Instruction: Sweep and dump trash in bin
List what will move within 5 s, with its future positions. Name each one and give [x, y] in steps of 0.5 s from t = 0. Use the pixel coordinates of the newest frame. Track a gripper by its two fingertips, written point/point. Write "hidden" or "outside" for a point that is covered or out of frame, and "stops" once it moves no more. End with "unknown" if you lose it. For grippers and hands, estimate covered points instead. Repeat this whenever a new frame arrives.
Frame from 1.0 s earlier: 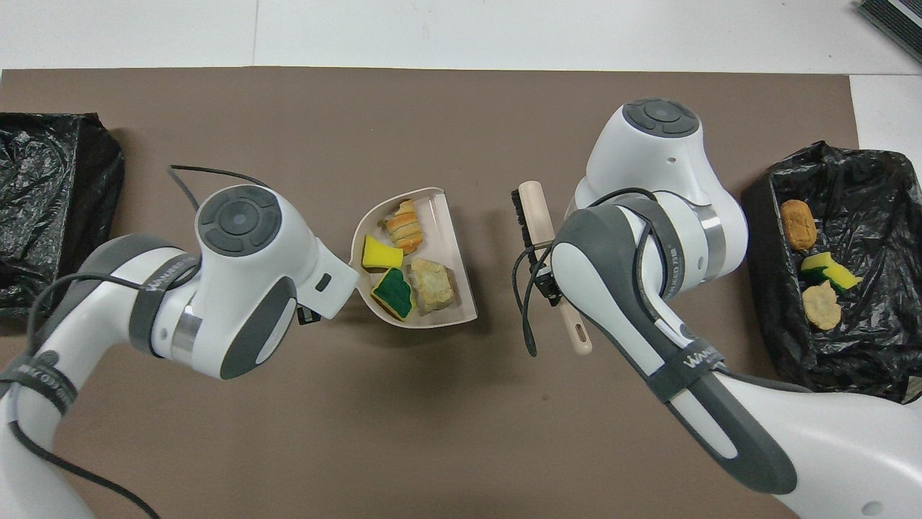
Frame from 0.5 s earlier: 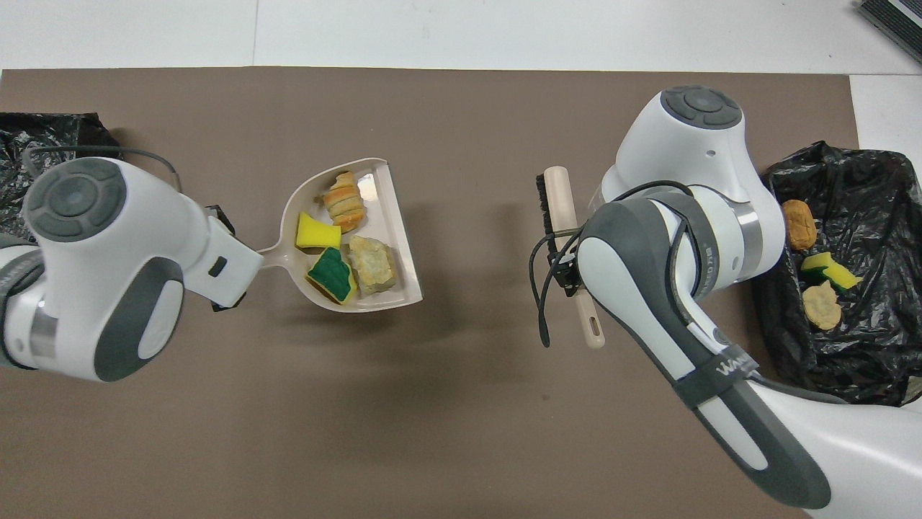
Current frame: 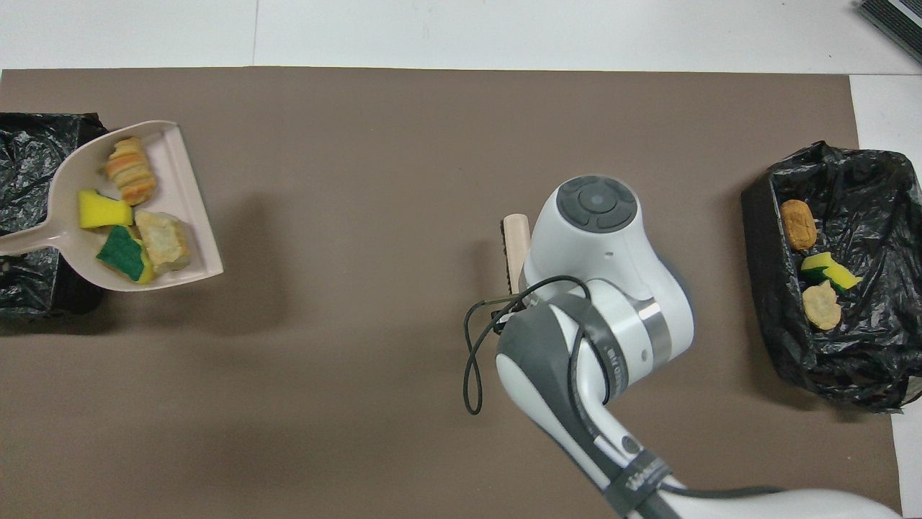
beige dustpan: [121, 211] [12, 195] hidden hidden hidden hidden [137, 189] [251, 172] [337, 170] [400, 185] [431, 214]
beige hand brush: [523, 304] [469, 368] [444, 431] [443, 448] stops
striped croissant: [130, 170] [7, 151] hidden hidden [35, 272] [35, 272] [35, 272] hidden hidden [35, 272] [35, 272]
yellow sponge piece: [102, 211] hidden hidden hidden [23, 176] [23, 176] [23, 176] hidden [23, 176] stops
green and yellow sponge piece: [125, 254] [1, 245] hidden hidden [3, 291] [3, 291] [3, 291] [3, 291] hidden [3, 291] [3, 291]
pale bread chunk: [164, 241] [36, 231] hidden hidden [31, 220] [30, 219] [30, 219] hidden hidden [30, 219] [30, 219]
robot's left gripper: outside outside outside outside outside outside [53, 229]/[45, 208] [231, 244]/[215, 232] [357, 256]/[339, 252] [430, 281]/[412, 280] [446, 283]/[419, 285]
robot's right gripper: [537, 339]/[521, 340] [469, 417]/[453, 418] [458, 476]/[443, 478] [465, 483]/[436, 486] [505, 413]/[446, 410] [636, 313]/[576, 323] [770, 252]/[709, 268] [862, 226]/[791, 237] [915, 235]/[835, 241] outside/[846, 277] [917, 303]/[834, 300]

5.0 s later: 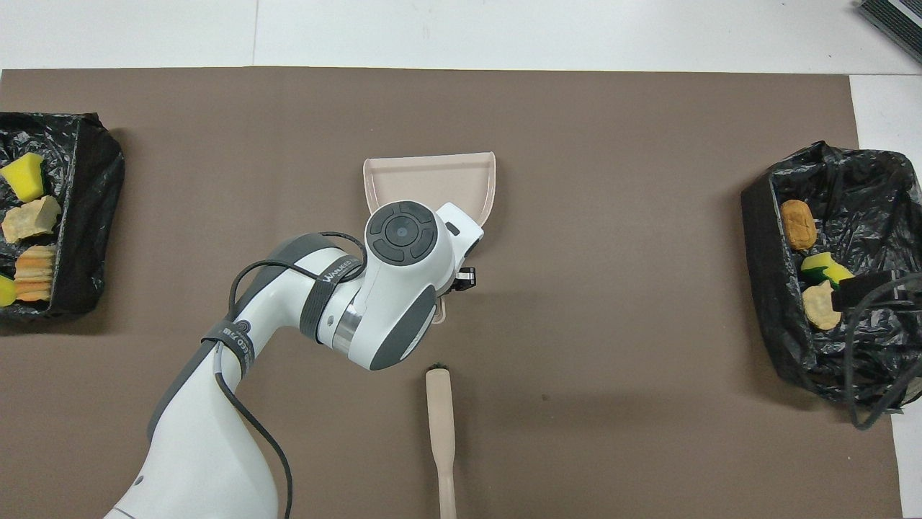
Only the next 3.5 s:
robot's left gripper: [445, 284]/[421, 286] [434, 273]/[379, 278] [325, 279]/[268, 278] [220, 274]/[159, 271] [119, 256]/[45, 250] [65, 250]/outside stops
robot's right gripper: [918, 304]/[836, 301] [897, 280]/[815, 281] [891, 268]/[810, 269] [874, 268]/[793, 269] [873, 268]/[793, 268] [885, 269]/[805, 267] [900, 275]/[819, 270] [895, 275]/[815, 271]

